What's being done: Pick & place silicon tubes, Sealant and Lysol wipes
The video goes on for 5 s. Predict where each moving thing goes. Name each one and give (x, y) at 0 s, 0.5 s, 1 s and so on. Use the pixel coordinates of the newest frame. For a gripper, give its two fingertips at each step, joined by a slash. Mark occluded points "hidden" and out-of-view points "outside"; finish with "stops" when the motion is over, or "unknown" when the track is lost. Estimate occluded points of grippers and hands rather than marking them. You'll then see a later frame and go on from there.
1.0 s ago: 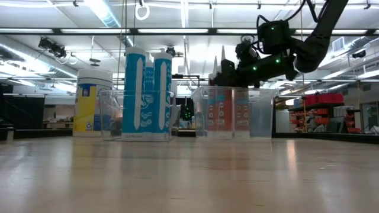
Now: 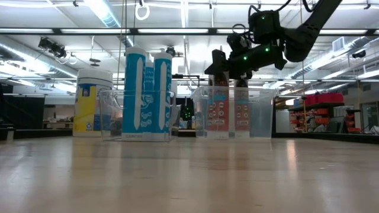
robot's left gripper: outside outside outside outside outside outside outside (109, 12)/(109, 12) (95, 10)/(95, 10) (99, 27)/(99, 27) (100, 47)/(100, 46)
robot's right gripper: (204, 72)/(215, 75) (211, 57)/(221, 60) (210, 43)/(220, 47) (210, 17)/(218, 21) (240, 27)/(240, 28) (248, 44)/(248, 44) (248, 42)/(248, 42) (248, 42)/(248, 42) (248, 42)/(248, 42) (248, 44)/(248, 44) (268, 43)/(268, 43)

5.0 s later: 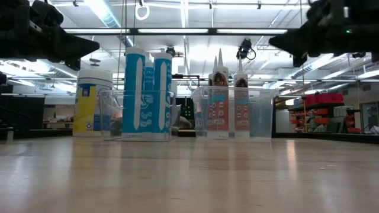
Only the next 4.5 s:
robot's right gripper: (268, 43)/(268, 43) (286, 34)/(286, 34) (300, 22)/(300, 22) (299, 37)/(299, 37) (298, 51)/(298, 51) (298, 52)/(298, 52) (298, 58)/(297, 58) stops

